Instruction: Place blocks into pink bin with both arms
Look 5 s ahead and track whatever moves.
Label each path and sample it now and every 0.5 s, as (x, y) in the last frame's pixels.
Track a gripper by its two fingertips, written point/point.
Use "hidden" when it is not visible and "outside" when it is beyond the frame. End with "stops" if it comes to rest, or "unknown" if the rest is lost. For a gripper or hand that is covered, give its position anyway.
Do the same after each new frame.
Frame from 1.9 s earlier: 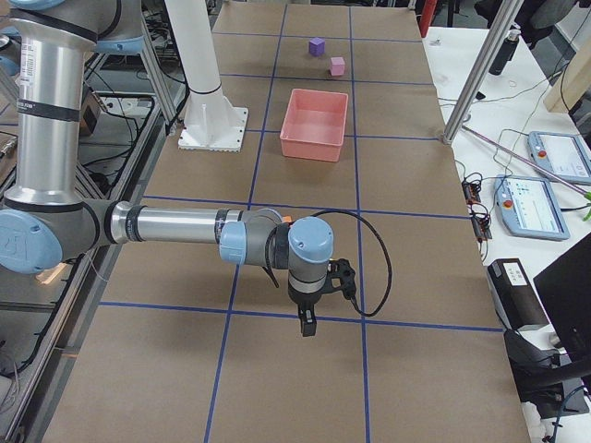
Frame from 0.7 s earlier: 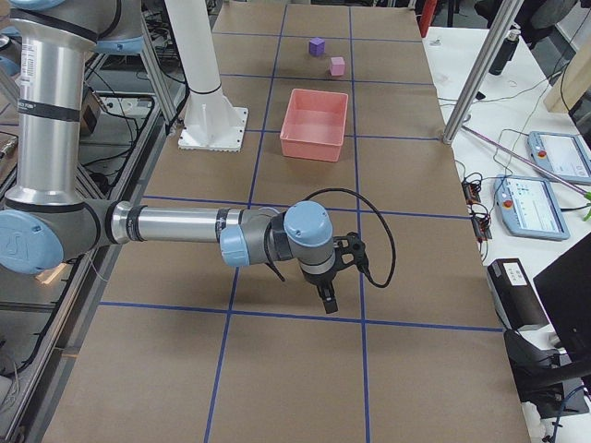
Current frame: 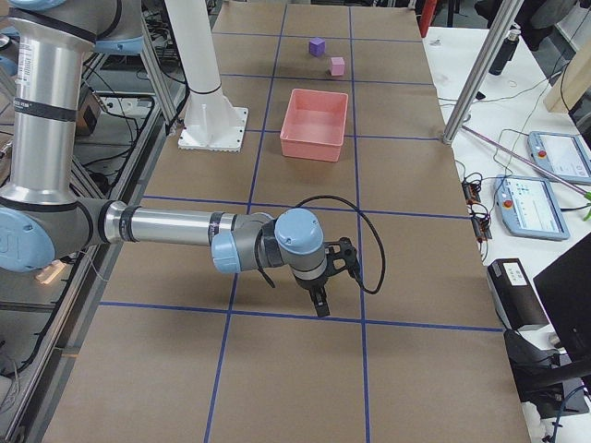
purple block: (317, 46) (317, 46) (317, 46) (317, 46) (317, 46) (317, 46) (317, 46) (317, 45) (321, 39) (313, 73) (304, 107)
robot's left gripper: outside (341, 6)/(336, 12) (337, 32)/(328, 38) (330, 33)/(319, 39) (325, 33)/(314, 39) (321, 39)/(311, 45) (321, 42)/(311, 48) (320, 44)/(313, 48) (324, 37)/(319, 40) (319, 70)/(314, 73) (302, 109)/(297, 115)
robot's right gripper: (314, 277)/(324, 309) (313, 280)/(321, 313) (309, 282)/(316, 314) (309, 282)/(316, 314) (309, 282)/(316, 314) (307, 282)/(314, 315) (305, 284)/(312, 316) (303, 282)/(309, 315) (304, 280)/(310, 312) (304, 280)/(310, 313) (308, 276)/(311, 309)

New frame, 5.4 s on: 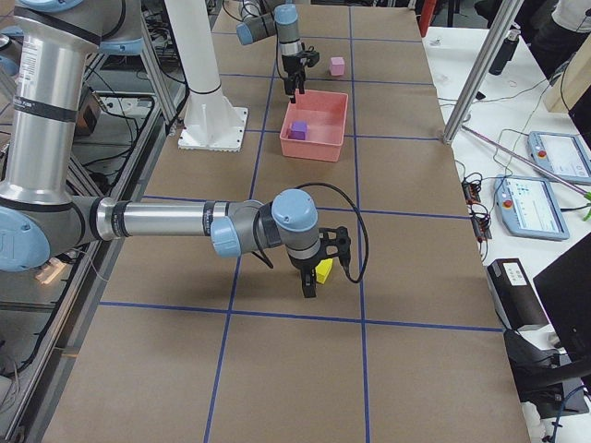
orange block: hidden hidden hidden (283, 228) (286, 221) (289, 213) (292, 198) (299, 157) (306, 118) (303, 131) (300, 143)
robot's left gripper: (302, 95)/(294, 104) (306, 62)/(294, 71) (307, 59)/(295, 67) (307, 58)/(295, 67) (307, 58)/(295, 67) (307, 58)/(295, 68) (307, 59)/(296, 68) (308, 58)/(297, 67) (310, 56)/(299, 65) (311, 53)/(301, 63) (326, 48)/(315, 58)
robot's right gripper: (311, 260)/(312, 291) (307, 234)/(309, 262) (299, 218)/(298, 243) (289, 214)/(289, 236) (283, 218)/(284, 238) (285, 221)/(287, 238) (298, 195)/(297, 209) (312, 150)/(307, 163) (310, 116)/(302, 125) (313, 106)/(303, 117) (326, 115)/(316, 129)

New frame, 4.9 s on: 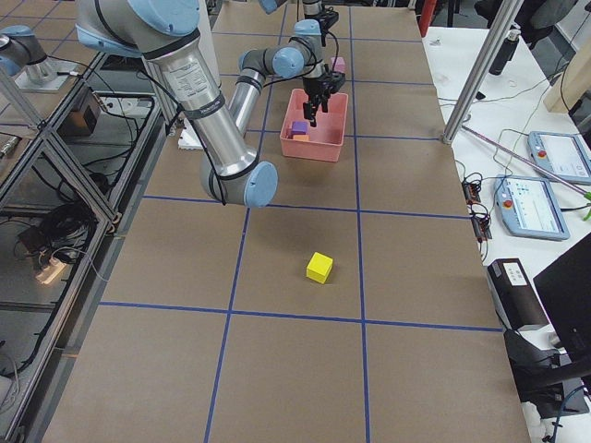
pink block: (337, 66) (337, 66) (337, 66) (337, 66) (337, 66) (337, 64) (332, 68) (323, 77) (311, 98) (303, 113) (303, 113)
robot's left gripper: (323, 48)/(313, 58) (346, 51)/(336, 61) (354, 45)/(346, 54) (346, 46)/(347, 53) (337, 57)/(339, 65) (335, 61)/(336, 68) (334, 57)/(335, 62) (324, 71)/(325, 73) (312, 81)/(312, 84) (310, 60)/(304, 67) (311, 57)/(303, 64)
robot's right gripper: (324, 114)/(313, 127) (333, 128)/(328, 143) (336, 143)/(335, 161) (337, 146)/(336, 163) (337, 154)/(340, 171) (334, 172)/(339, 190) (333, 188)/(339, 208) (328, 199)/(335, 221) (326, 211)/(334, 234) (320, 232)/(326, 257) (331, 242)/(325, 267)

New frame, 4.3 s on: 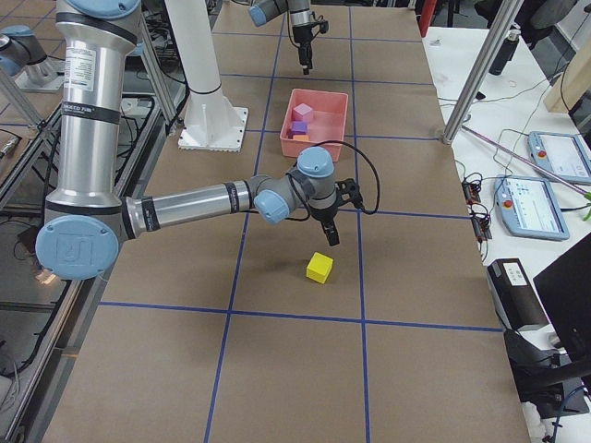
yellow block: (319, 268) (319, 268) (319, 268) (319, 268) (319, 269) (319, 268) (323, 240) (330, 194) (337, 140) (329, 138) (321, 136)
robot's left gripper: (310, 71)/(307, 76) (310, 57)/(303, 64) (311, 56)/(303, 64) (311, 57)/(303, 64) (311, 56)/(303, 64) (311, 57)/(303, 64) (323, 41)/(314, 49) (342, 7)/(331, 16) outside/(329, 7) stops
robot's right gripper: (324, 220)/(333, 244) (324, 239)/(323, 264) (336, 243)/(327, 268) (331, 248)/(321, 271) (325, 255)/(315, 277) (322, 261)/(314, 279) (325, 237)/(319, 252) (337, 189)/(335, 205) (338, 135)/(335, 148) (331, 113)/(326, 123) (326, 109)/(318, 121)

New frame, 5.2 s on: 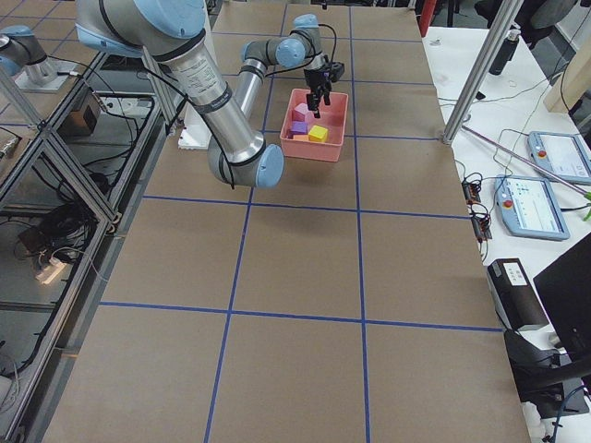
robot's left gripper: (334, 1)/(325, 9) outside/(326, 1) outside outside outside stops
robot's right gripper: (327, 107)/(318, 119) (339, 122)/(334, 135) (349, 159)/(354, 175) (340, 230)/(349, 255) (305, 290)/(304, 324) (285, 306)/(283, 341) (285, 304)/(283, 339) (289, 299)/(289, 333) (287, 300)/(287, 334) stops

